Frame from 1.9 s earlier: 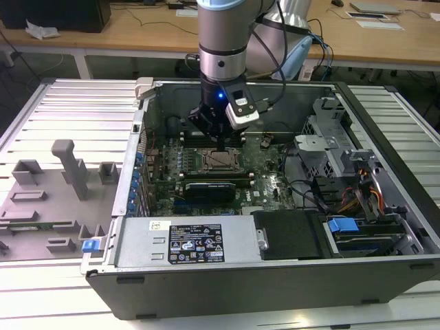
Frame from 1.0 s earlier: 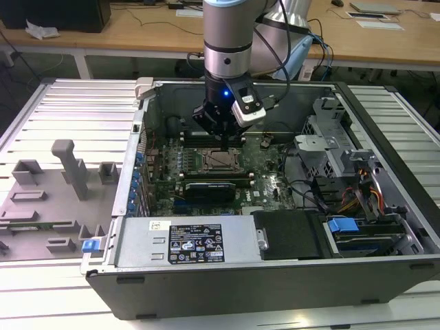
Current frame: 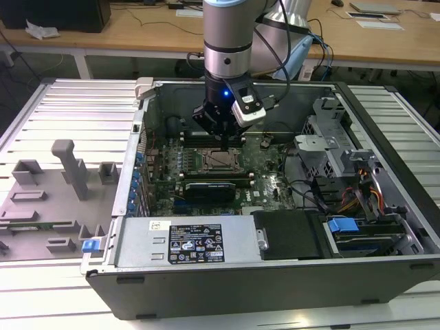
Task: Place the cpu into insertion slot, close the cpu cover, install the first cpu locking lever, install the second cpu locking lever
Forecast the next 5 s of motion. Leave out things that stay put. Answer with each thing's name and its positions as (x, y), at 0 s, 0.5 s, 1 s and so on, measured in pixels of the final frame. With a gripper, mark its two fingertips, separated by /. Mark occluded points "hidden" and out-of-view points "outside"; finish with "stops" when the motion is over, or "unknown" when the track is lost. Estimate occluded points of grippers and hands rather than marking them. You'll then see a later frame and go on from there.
gripper: (225, 147)/(225, 147) (225, 148)/(224, 148) (224, 153)/(223, 153) (222, 157)/(222, 157) (221, 159)/(221, 159) (221, 159)/(221, 159) (219, 162)/(219, 162) (216, 162)/(216, 162) (214, 165)/(214, 165) (210, 166)/(210, 166) (209, 168)/(209, 168)

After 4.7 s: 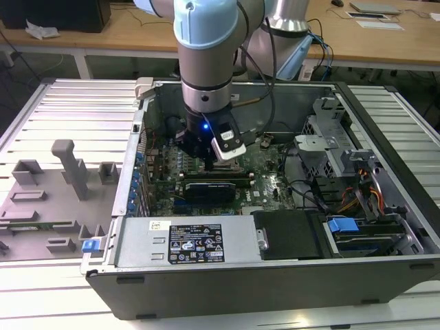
gripper: (210, 168)/(209, 168) (207, 167)/(207, 167) (203, 168)/(203, 168) (203, 168)/(202, 168) (203, 167)/(202, 167) (203, 162)/(202, 162) (203, 152)/(203, 152) (204, 153)/(204, 153) (208, 155)/(208, 155) (212, 157)/(211, 157) (213, 160)/(213, 160)

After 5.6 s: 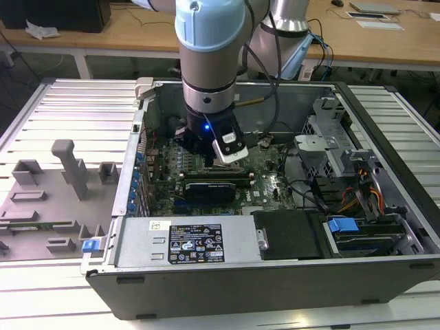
gripper: (210, 163)/(210, 163) (207, 166)/(206, 166) (205, 168)/(205, 168) (203, 168)/(203, 168) (202, 168)/(202, 168) (202, 161)/(202, 161) (203, 152)/(202, 152) (204, 152)/(203, 152) (209, 154)/(208, 154) (212, 160)/(212, 160) (212, 161)/(212, 161)

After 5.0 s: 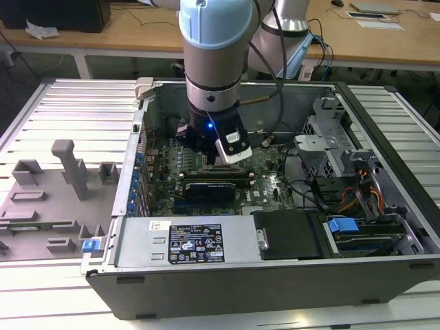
gripper: (212, 161)/(212, 161) (211, 163)/(211, 163) (208, 166)/(208, 166) (208, 167)/(207, 167) (205, 168)/(205, 168) (205, 169)/(205, 169) (204, 169)/(204, 169) stops

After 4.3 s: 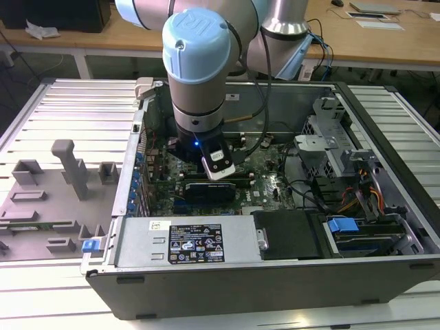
gripper: (202, 169)/(202, 169) (202, 168)/(201, 168) (202, 168)/(201, 168) (202, 168)/(201, 168) (201, 169)/(201, 169) (201, 168)/(201, 168) (202, 163)/(201, 163) (202, 157)/(202, 157) (205, 157)/(205, 157) (215, 157)/(215, 157) (221, 157)/(221, 157)

